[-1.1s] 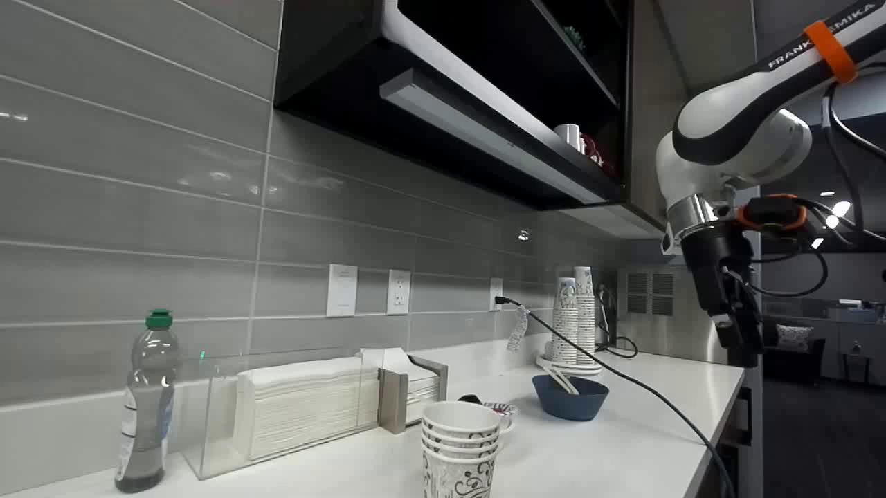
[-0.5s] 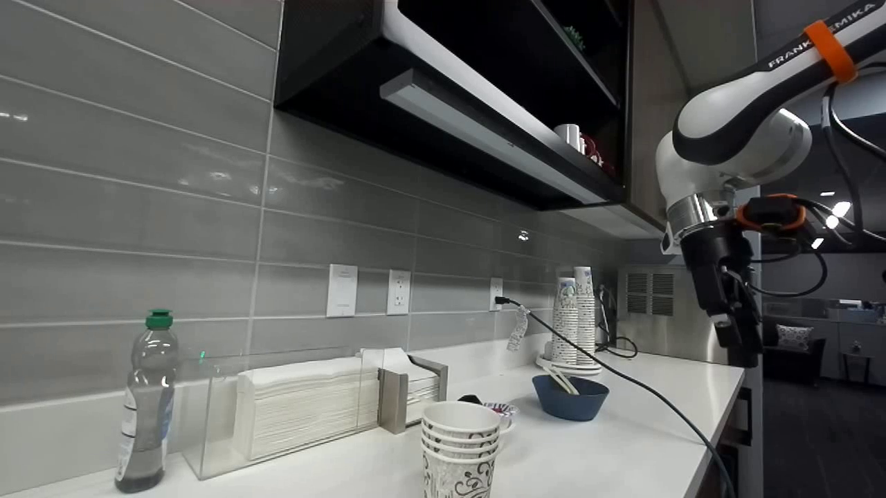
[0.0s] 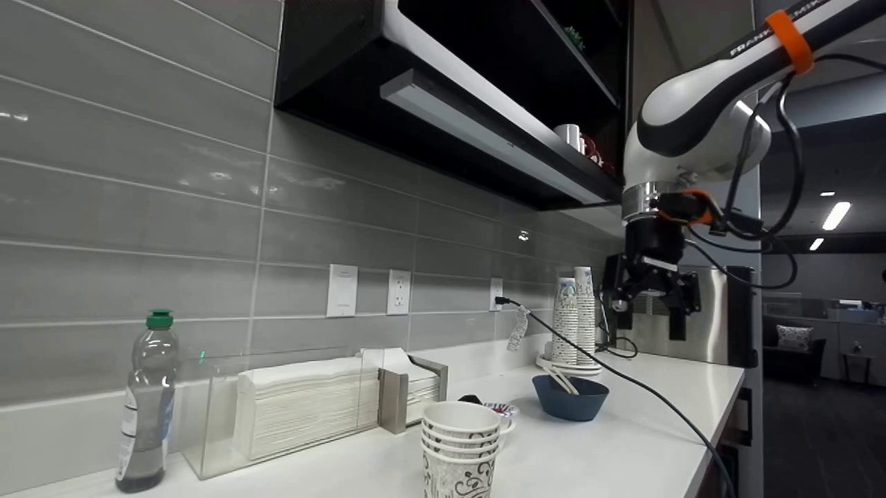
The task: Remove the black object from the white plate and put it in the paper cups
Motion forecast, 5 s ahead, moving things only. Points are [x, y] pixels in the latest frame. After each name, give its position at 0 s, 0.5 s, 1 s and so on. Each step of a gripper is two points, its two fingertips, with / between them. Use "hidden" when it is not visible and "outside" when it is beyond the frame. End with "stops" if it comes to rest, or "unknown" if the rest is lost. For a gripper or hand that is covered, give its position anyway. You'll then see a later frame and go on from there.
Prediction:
black round object: [471, 408] [471, 408] [471, 408] [471, 408] [471, 408] [471, 408] [476, 397] [494, 357] [515, 330] [516, 327] [491, 356]
gripper: [679, 339]/[630, 330] [620, 362]/[568, 357] [545, 372]/[492, 367] [509, 391]/[459, 389] [493, 408]/[444, 407] [486, 412]/[453, 412] [482, 406]/[468, 405] [510, 351]/[498, 349] [526, 329]/[513, 326] [526, 328]/[515, 324] [500, 358]/[488, 355]

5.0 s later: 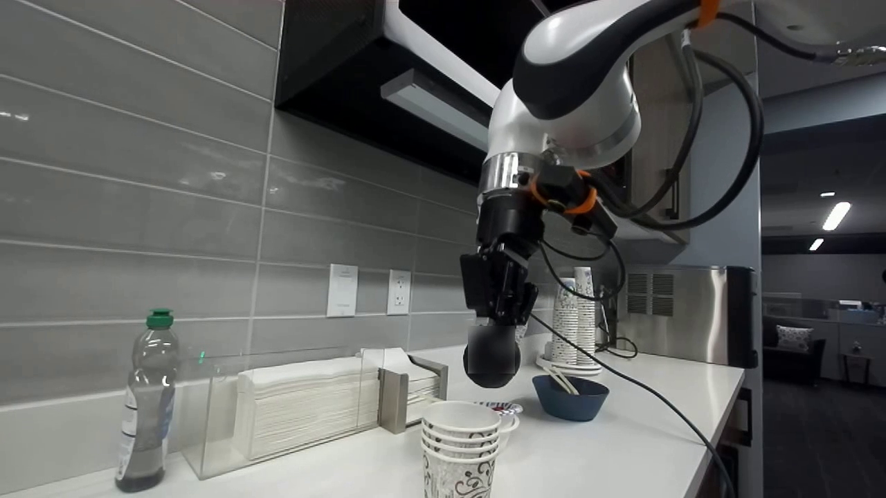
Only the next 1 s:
gripper: [500, 358]/[488, 355] [492, 370]/[460, 363] [570, 347]/[534, 345]

